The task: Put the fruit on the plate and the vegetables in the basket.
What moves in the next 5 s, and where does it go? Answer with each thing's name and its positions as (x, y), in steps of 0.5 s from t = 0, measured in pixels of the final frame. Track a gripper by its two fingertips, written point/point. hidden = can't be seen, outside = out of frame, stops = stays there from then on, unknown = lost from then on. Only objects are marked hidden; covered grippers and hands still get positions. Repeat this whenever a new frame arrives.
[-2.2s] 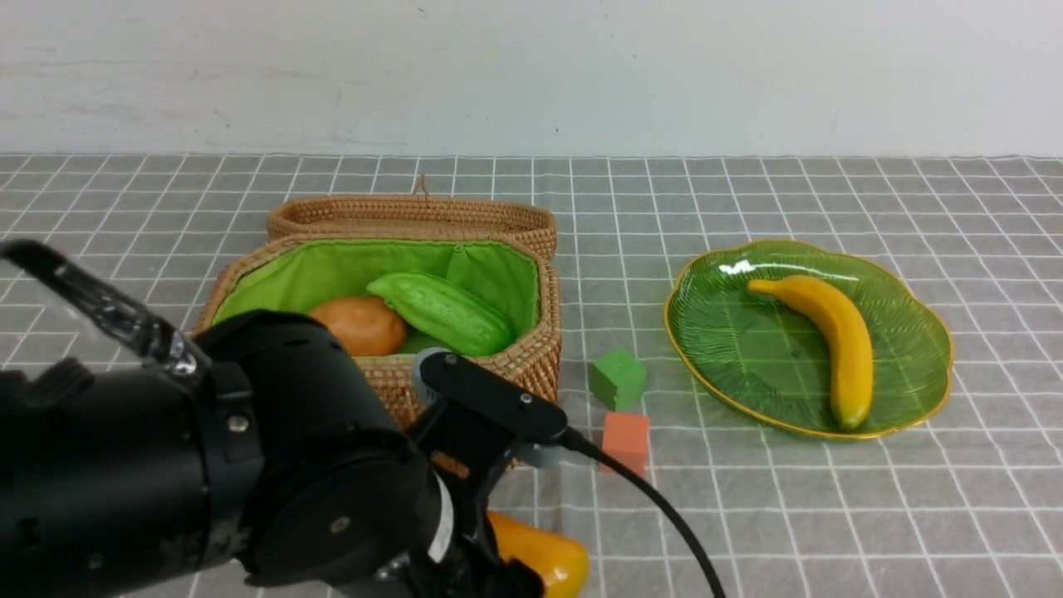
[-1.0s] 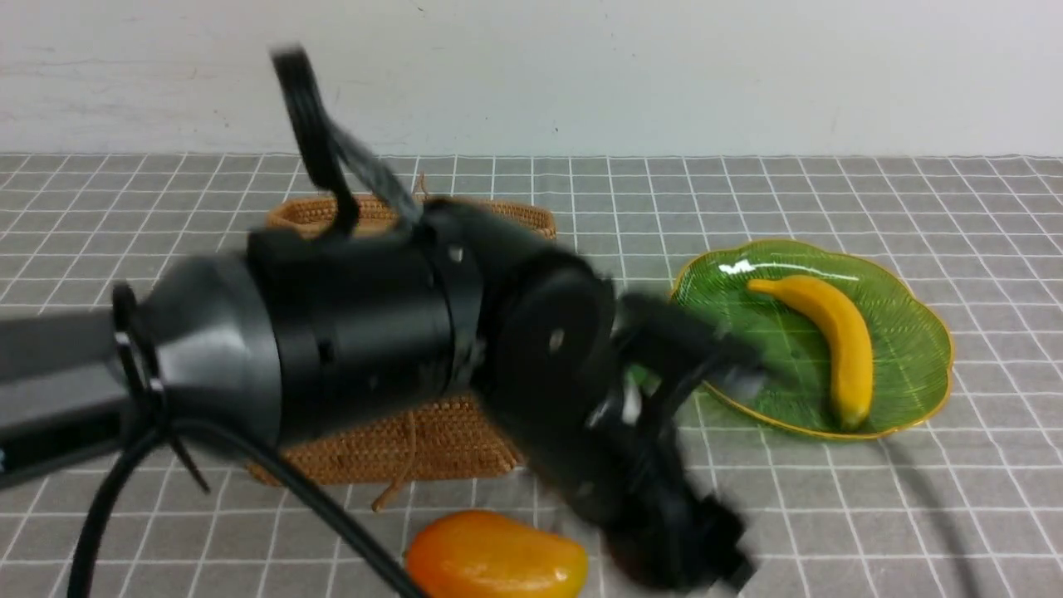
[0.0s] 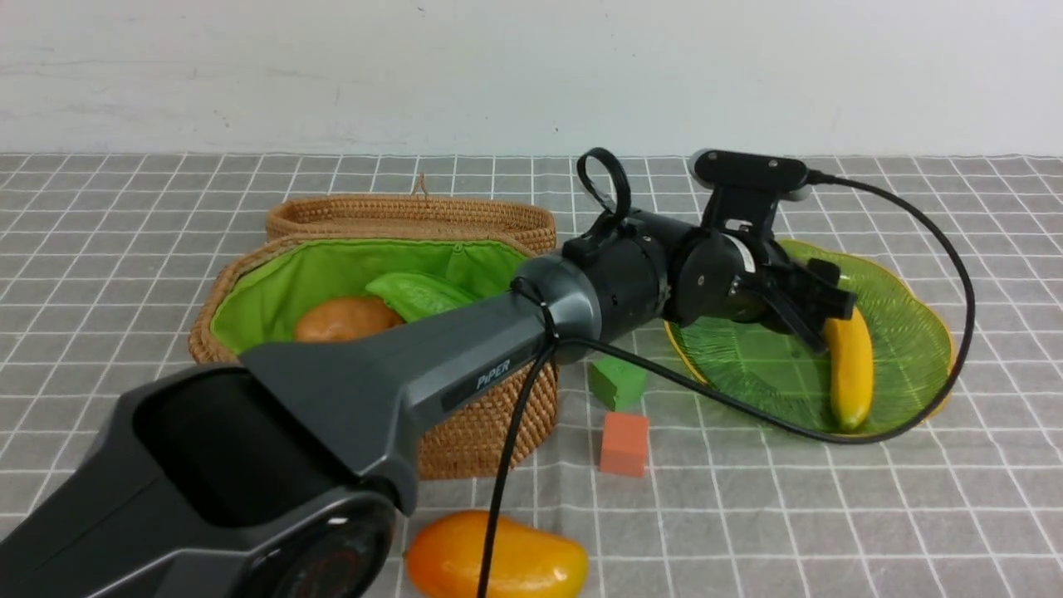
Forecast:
dark purple round fruit: hidden (772, 348) (771, 355) (771, 355) (771, 355) (771, 355) (771, 355) (767, 355) (746, 329) (738, 301) (751, 294)
orange mango: (497, 556) (497, 556) (497, 556) (497, 556) (492, 559) (501, 540) (757, 304) (829, 248) (817, 336) (811, 366) (817, 371)
yellow banana: (829, 342) (829, 342) (829, 342) (829, 342) (829, 342) (829, 342) (829, 342) (829, 342) (840, 338) (850, 334) (850, 334)
robot's left gripper: (764, 280)/(833, 296) (743, 253)/(828, 278) (509, 186)/(575, 245) (442, 457)/(459, 543) (516, 476)/(527, 570) (484, 552)/outside (777, 244)/(835, 295) (840, 192)/(902, 224) (826, 227)/(902, 263) (618, 107)/(638, 121) outside

